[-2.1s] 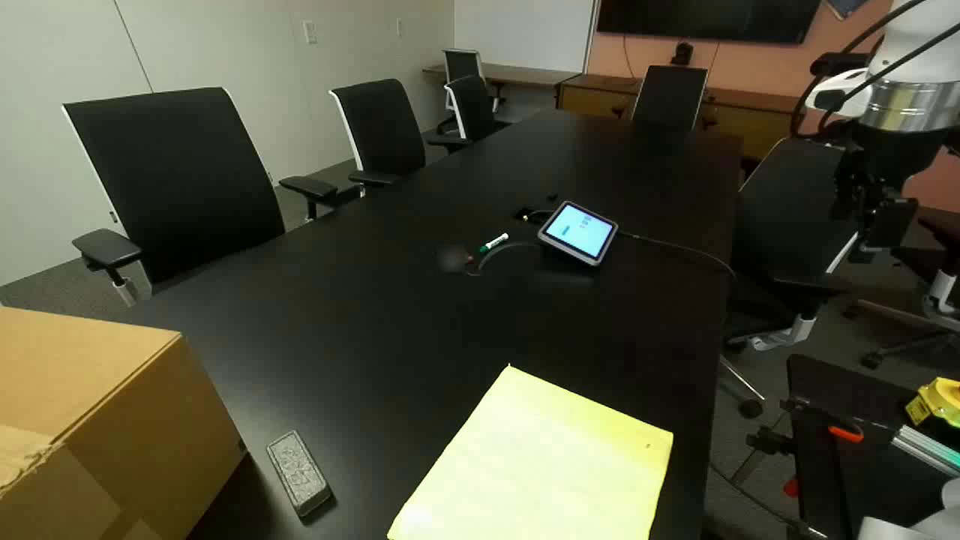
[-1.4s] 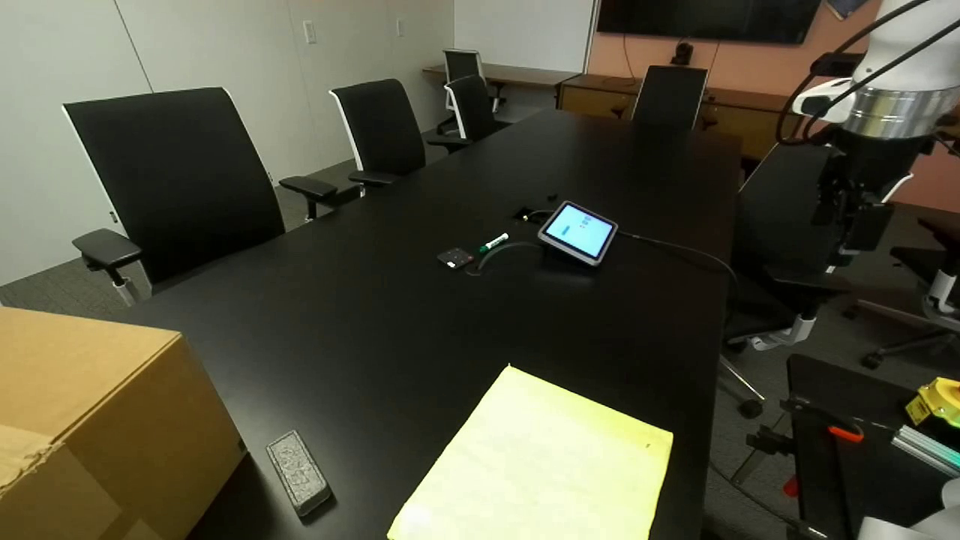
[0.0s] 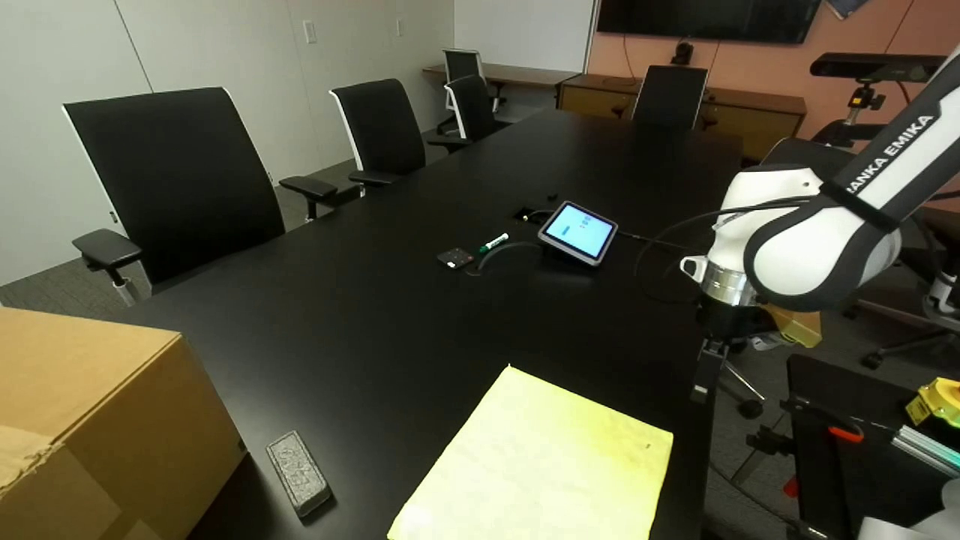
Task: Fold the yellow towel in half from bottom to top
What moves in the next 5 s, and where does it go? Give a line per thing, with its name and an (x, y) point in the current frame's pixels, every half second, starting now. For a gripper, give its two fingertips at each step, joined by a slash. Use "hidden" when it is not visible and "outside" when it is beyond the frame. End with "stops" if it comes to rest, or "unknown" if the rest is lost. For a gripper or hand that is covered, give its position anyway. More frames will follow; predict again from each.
gripper: (708, 370)/(699, 399) (675, 406)/(662, 434) (668, 419)/(654, 446) (664, 426)/(648, 452) (657, 431)/(642, 458) (657, 439)/(644, 463) (650, 450)/(646, 458) (656, 473)/(654, 478) (648, 467)/(646, 471) (633, 446)/(631, 450) (595, 413)/(593, 416)

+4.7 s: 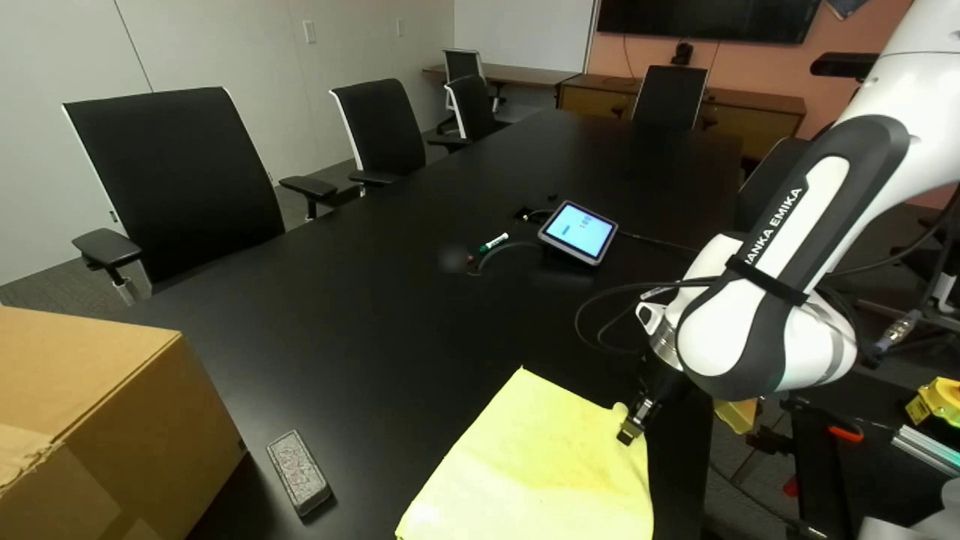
yellow towel: (538, 471) (516, 471) (511, 468) stops
gripper: (624, 437)/(622, 441) (578, 396)/(576, 398) (545, 359)/(543, 361) (522, 336)/(507, 345) (535, 343)/(509, 369) (562, 402)/(554, 448) (579, 441)/(596, 499) (580, 480)/outside (583, 532)/outside outside (561, 532)/outside

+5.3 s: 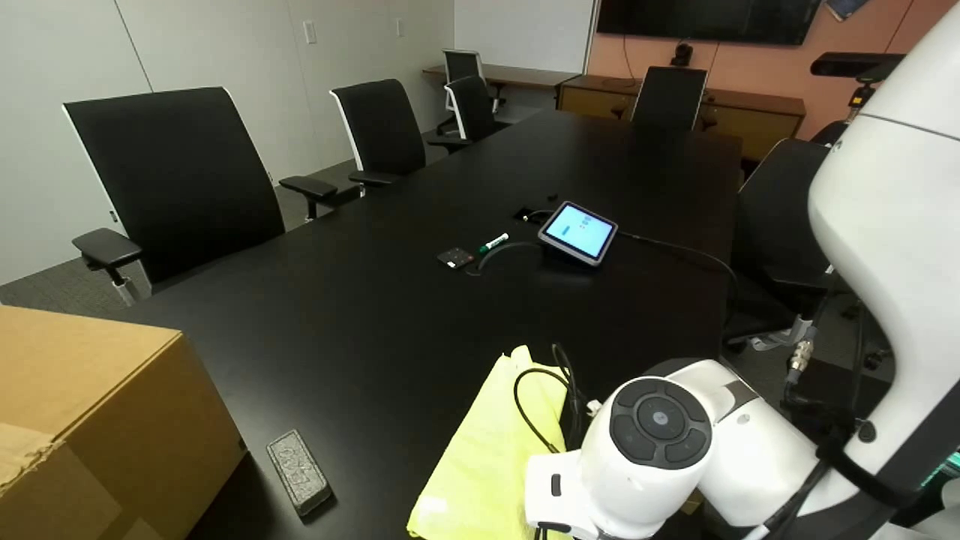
yellow towel: (507, 463) (507, 463) (507, 463) (504, 463) (506, 463) (505, 463) (504, 463) (500, 463) (489, 462) stops
gripper: (557, 521)/outside (550, 503)/outside (556, 511)/outside (560, 515)/(566, 522) (571, 497)/(576, 503) (562, 466)/(567, 471) (531, 455)/(536, 460) (482, 453)/(487, 457) (452, 469)/(457, 473) (414, 478)/(434, 494) (394, 468)/(439, 515)

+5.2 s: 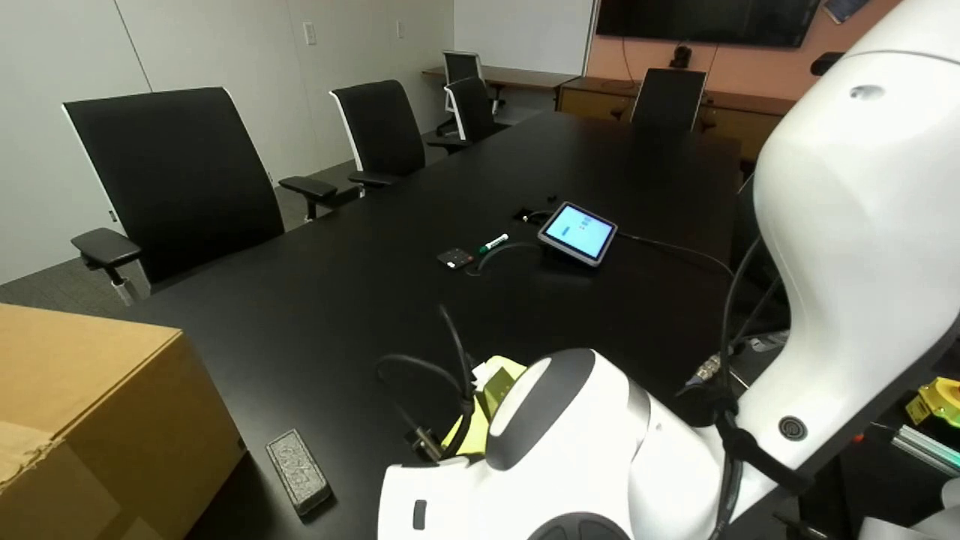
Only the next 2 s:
gripper: (421, 446)/(464, 499) (533, 383)/(565, 441) (652, 347)/(672, 407) (748, 328)/(762, 388) (814, 283)/(832, 341)

